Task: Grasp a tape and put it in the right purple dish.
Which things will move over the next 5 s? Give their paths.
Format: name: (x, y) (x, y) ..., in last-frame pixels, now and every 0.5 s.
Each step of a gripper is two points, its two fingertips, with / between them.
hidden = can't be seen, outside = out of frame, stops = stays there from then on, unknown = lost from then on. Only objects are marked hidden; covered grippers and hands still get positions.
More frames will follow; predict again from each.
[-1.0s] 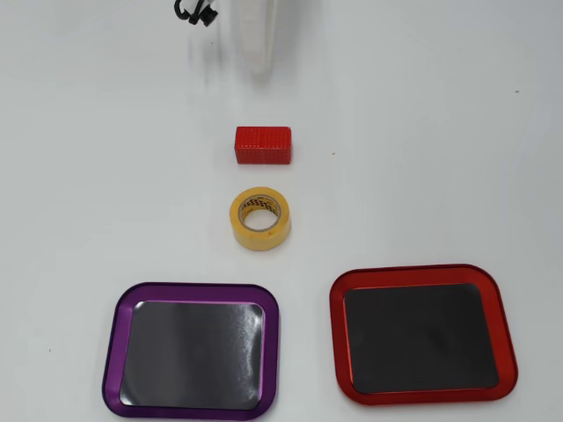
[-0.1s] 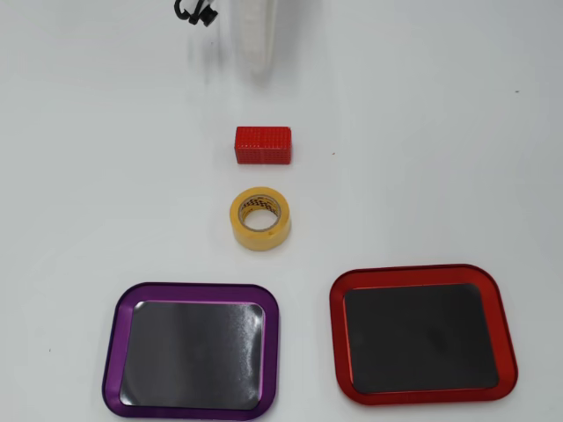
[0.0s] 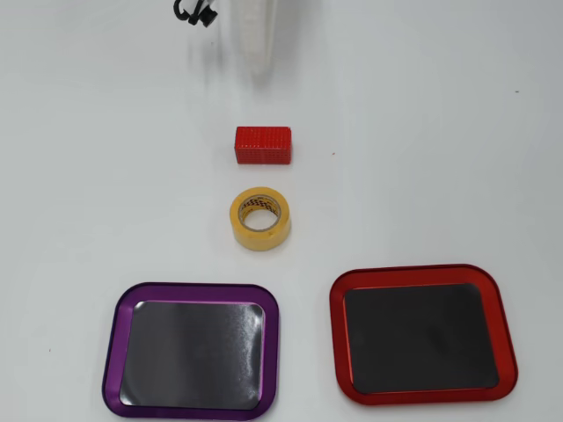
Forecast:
yellow tape roll: (260, 218) (260, 218) (260, 218) (260, 218) (260, 218) (260, 218) (260, 218) (258, 209) (252, 185) (243, 203) (195, 282)
white robot gripper: (256, 74)/(261, 71) (244, 31)/(249, 32) (230, 112)/(236, 102) (258, 148)/(260, 136) (285, 184)/(284, 169) (279, 199)/(279, 183) (256, 204)/(258, 188) (256, 202)/(258, 186) (252, 183)/(254, 170) (243, 200)/(245, 188) (196, 278)/(199, 264)

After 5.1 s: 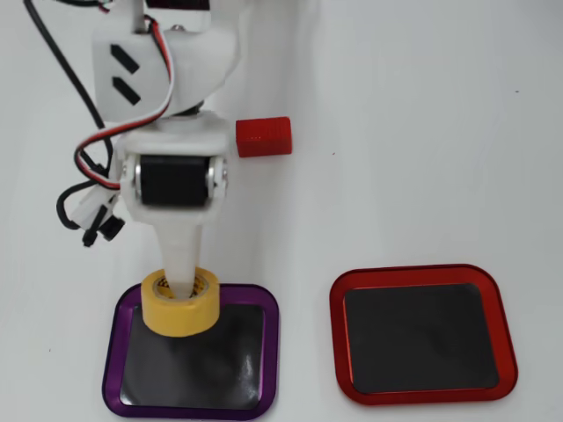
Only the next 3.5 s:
yellow tape roll: (180, 302) (185, 349) (182, 358) stops
white robot gripper: (181, 299)/(186, 284) (183, 300)/(188, 274) (168, 223)/(177, 197) outside outside (263, 57)/(270, 55) (267, 67)/(273, 63) (268, 69)/(274, 66)

